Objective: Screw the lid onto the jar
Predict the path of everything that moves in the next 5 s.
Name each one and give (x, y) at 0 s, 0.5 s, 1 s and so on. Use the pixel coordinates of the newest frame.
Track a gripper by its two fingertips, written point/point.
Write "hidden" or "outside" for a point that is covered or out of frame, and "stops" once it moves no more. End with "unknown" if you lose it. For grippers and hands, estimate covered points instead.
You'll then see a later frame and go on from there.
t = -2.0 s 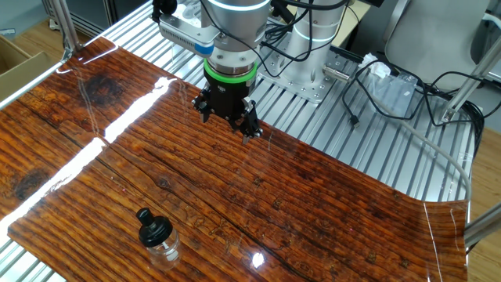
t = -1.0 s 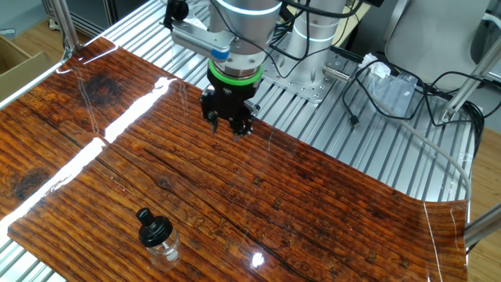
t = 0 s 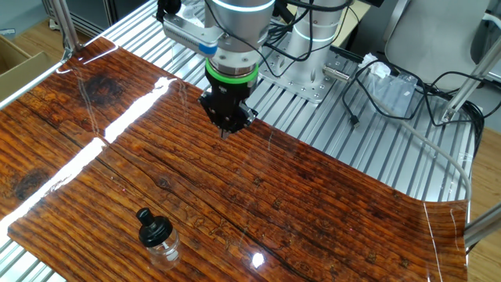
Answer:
black two-finger gripper: (221, 137)/(224, 138) (211, 143)/(214, 144) (195, 154)/(198, 156) (174, 168)/(177, 169) (174, 170)/(177, 172) (175, 173)/(178, 174) (176, 175)/(179, 177) stops

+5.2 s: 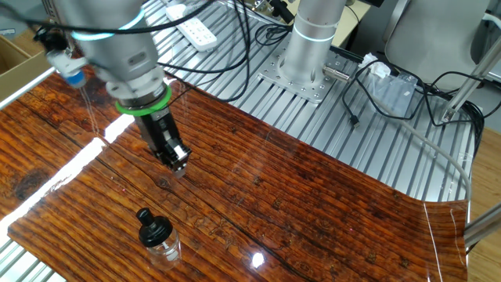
black two-finger gripper: (179, 175)/(182, 176) (177, 176)/(180, 178) (177, 175)/(181, 177) (176, 177)/(179, 178) (170, 181)/(173, 183) (158, 188)/(161, 191) (146, 193)/(149, 198) (140, 197)/(143, 203) (138, 200)/(141, 207) (137, 202)/(140, 211) (138, 204)/(141, 216)

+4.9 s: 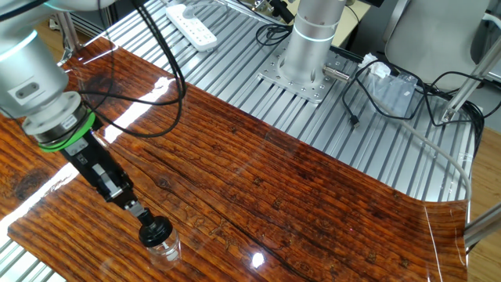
black two-finger gripper: (137, 204)/(140, 215) (140, 208)/(143, 219) (142, 210)/(145, 222) (143, 212)/(145, 224) (145, 213)/(148, 225) (146, 215)/(150, 224) (146, 215)/(150, 222) (147, 215)/(151, 222) (150, 214)/(155, 221) (151, 213)/(156, 219) (153, 213)/(159, 219)

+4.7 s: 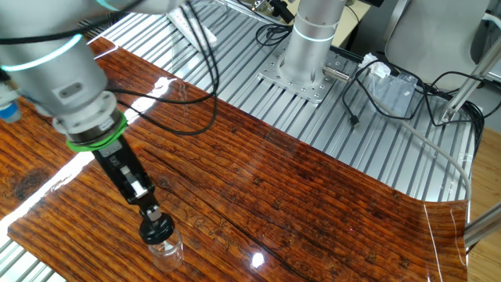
black lid with knob: (156, 226) (159, 226) (161, 227) (164, 228) (163, 230) (164, 233) (162, 238) stops
black two-finger gripper: (151, 212)/(157, 219) (155, 214)/(161, 220) (158, 215)/(166, 221) (161, 216)/(169, 222) (159, 220)/(168, 226) (160, 223)/(168, 230) (158, 228)/(167, 234) stops

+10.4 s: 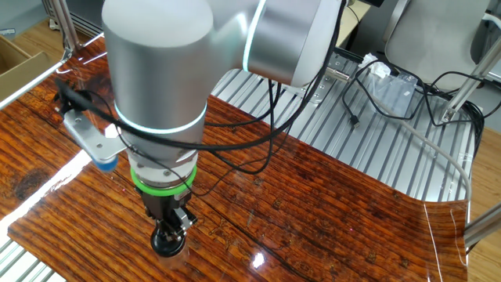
black two-finger gripper: (164, 233)/(174, 239) (165, 233)/(173, 240) (166, 232)/(172, 241) (167, 232)/(171, 242) (168, 233)/(170, 243) (168, 234)/(171, 244) (168, 235)/(173, 245) (168, 236)/(174, 245) (164, 238)/(172, 246) (160, 240)/(171, 246) (158, 241)/(169, 248)

